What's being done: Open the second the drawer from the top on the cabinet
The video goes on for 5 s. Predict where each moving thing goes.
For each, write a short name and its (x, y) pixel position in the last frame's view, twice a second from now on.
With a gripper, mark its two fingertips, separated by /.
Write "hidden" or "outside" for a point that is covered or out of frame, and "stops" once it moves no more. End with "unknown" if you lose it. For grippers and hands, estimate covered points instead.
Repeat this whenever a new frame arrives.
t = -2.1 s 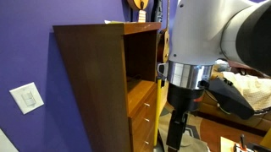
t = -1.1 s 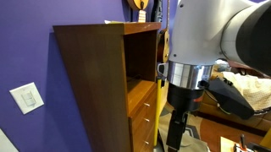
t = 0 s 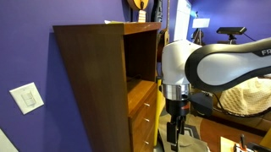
gripper: (181, 133)/(175, 148) (182, 128)/(176, 144) (184, 114)/(179, 129) (178, 115)/(172, 128) (172, 114)/(167, 127) (166, 114)/(162, 125) (163, 115)/(160, 126) (158, 118)/(155, 125) (155, 116)/(152, 125) (152, 118)/(151, 124) (150, 119)/(149, 124)

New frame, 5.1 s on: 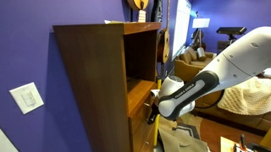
wooden drawer: (143, 126) (143, 126) (144, 126) (147, 127) (151, 128) (153, 129) (154, 129) stops
grey fabric pouch with black straps: hidden hidden hidden (146, 123) (151, 125) (154, 126) (156, 127) (158, 128) stops
gripper: (150, 120)/(149, 124) (149, 121)/(149, 123) (152, 122)/(151, 124) (159, 125)/(159, 127) (168, 129)/(168, 131) (175, 132)/(175, 134) (180, 134)/(180, 136) (192, 144)/(190, 150) (190, 127)/(188, 141) (182, 106)/(178, 119) (174, 105)/(170, 118)

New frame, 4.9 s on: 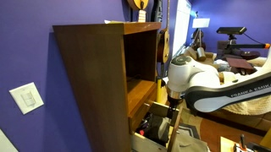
gripper: (175, 105)/(171, 117) (174, 105)/(170, 117) (172, 107)/(168, 119) (167, 114)/(162, 125) (161, 122)/(157, 134) (161, 126)/(157, 138) (162, 127)/(159, 140) (162, 132)/(161, 139) (161, 136)/(161, 136) (158, 132)/(157, 133) (157, 127)/(156, 131)

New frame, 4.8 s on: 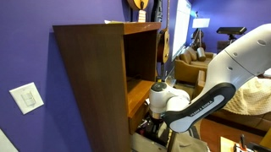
gripper: (157, 130)/(156, 131) (157, 125)/(155, 133) (157, 122)/(153, 135) (158, 123)/(153, 136) (158, 122)/(153, 135) (157, 123)/(155, 132) (159, 124)/(158, 126) (159, 125)/(158, 126) (158, 123)/(158, 124) (156, 124)/(156, 125) (156, 122)/(152, 130)

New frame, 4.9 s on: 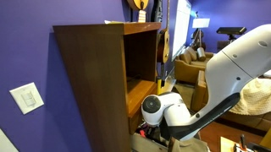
grey fabric pouch with black straps: (158, 130) (158, 130) (158, 130) (158, 130) (158, 130) (157, 130) (157, 130) (156, 128) (156, 124) (157, 122) (158, 120)
gripper: (155, 122)/(152, 129) (158, 124)/(153, 137) (158, 126)/(153, 138) (159, 125)/(153, 138) (158, 128)/(155, 136) (157, 131)/(156, 133) (156, 128)/(156, 128) (155, 122)/(155, 123) (154, 120)/(154, 120) (157, 122)/(157, 122) (158, 121)/(158, 122)

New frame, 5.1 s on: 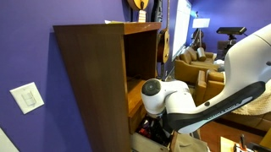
grey fabric pouch with black straps: (158, 120) (158, 116) (158, 112) (158, 107) (154, 98) (147, 92) (140, 90) (137, 89) stops
gripper: (158, 121)/(158, 121) (158, 117)/(158, 117) (159, 110)/(159, 110) (157, 99)/(157, 100) (153, 91)/(153, 91) (147, 88)/(147, 88) (135, 88)/(135, 89) (132, 86)/(132, 89) (130, 82)/(130, 94) (131, 80)/(130, 96) (142, 81)/(138, 97)

